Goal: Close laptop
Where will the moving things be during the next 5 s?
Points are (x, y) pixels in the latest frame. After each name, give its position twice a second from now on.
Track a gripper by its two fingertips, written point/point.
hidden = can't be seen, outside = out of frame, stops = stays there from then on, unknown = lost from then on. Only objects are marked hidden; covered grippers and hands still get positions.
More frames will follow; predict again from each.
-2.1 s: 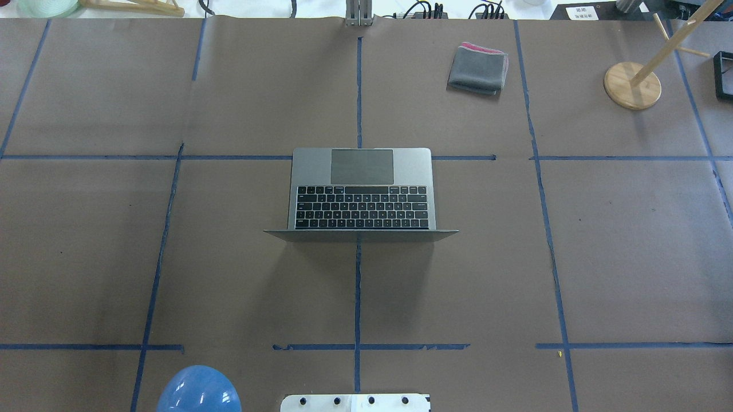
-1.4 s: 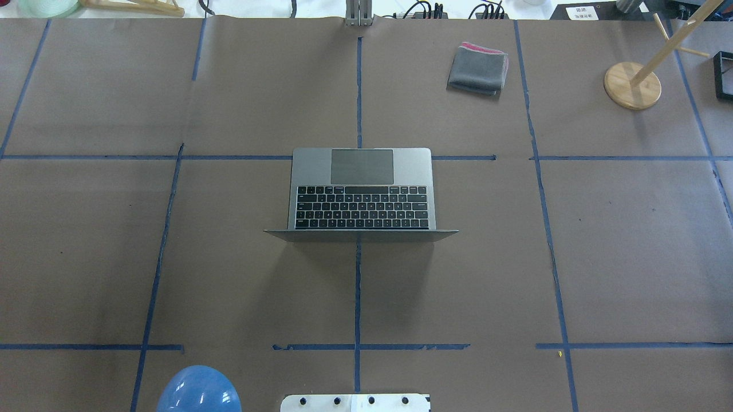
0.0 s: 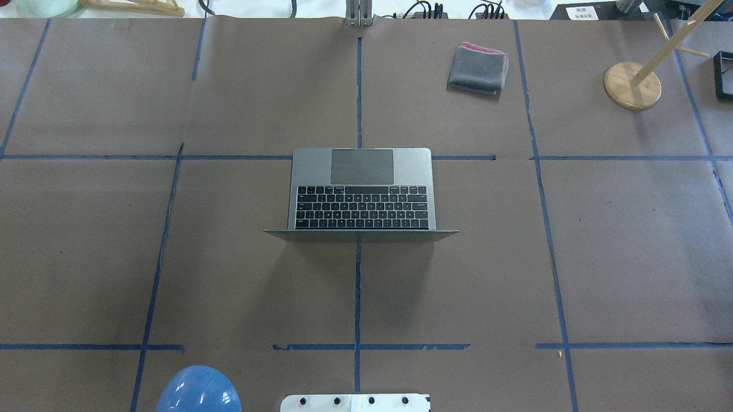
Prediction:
left gripper: outside outside outside outside (227, 176)/(207, 184) (250, 204)/(232, 210) (280, 246)/(264, 250) (302, 281)/(288, 284) (308, 289)/(294, 290) (308, 276)/(294, 279) (310, 245)/(296, 249)
right gripper: outside outside outside outside (639, 159)/(651, 168) (607, 181)/(619, 188) (563, 209)/(577, 214) (531, 230)/(545, 233) (437, 288)/(449, 297) (408, 293)/(416, 303) (402, 269)/(411, 278)

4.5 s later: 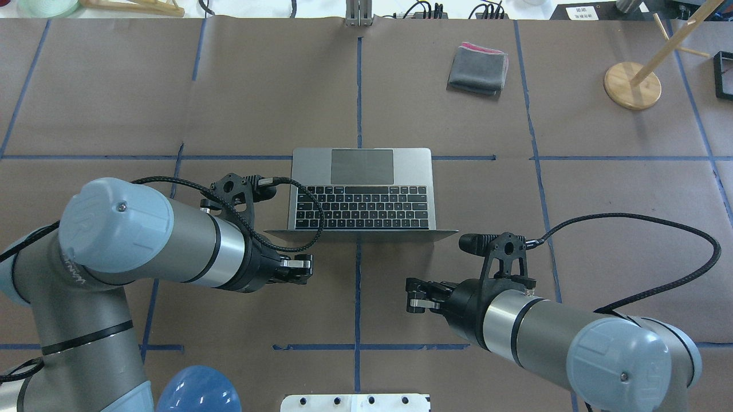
left gripper: (308, 277)/(294, 279) (310, 245)/(296, 249) (311, 214)/(297, 219) (312, 198)/(299, 206) (317, 176)/(302, 186) (323, 151)/(307, 163) (330, 144)/(312, 158) (335, 140)/(317, 155) stops
right gripper: (408, 293)/(416, 303) (402, 269)/(411, 279) (395, 245)/(407, 254) (392, 204)/(405, 213) (395, 173)/(409, 182) (399, 153)/(414, 162) (393, 138)/(409, 148) (387, 128)/(404, 139) (386, 124)/(402, 135) (386, 119)/(402, 130) (387, 110)/(403, 122)

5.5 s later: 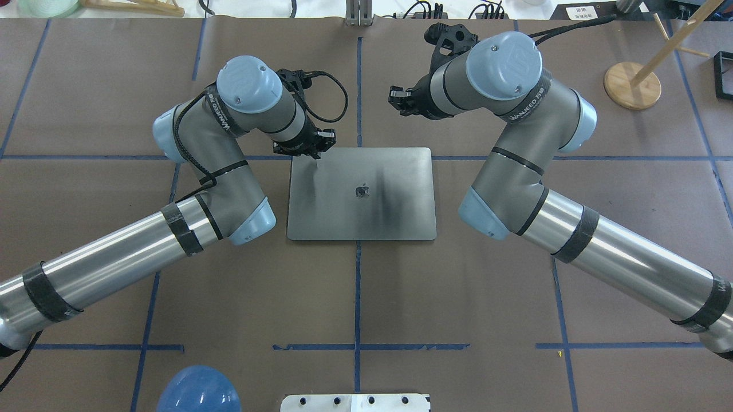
left gripper: (333, 143)/(316, 158) (298, 129)/(272, 135) (261, 115)/(219, 127) (71, 120)/(26, 128) outside outside outside outside outside outside outside
right gripper: (389, 100)/(404, 113) (425, 107)/(447, 121) (457, 126)/(499, 135) (616, 163)/(661, 158) outside outside outside outside outside outside outside

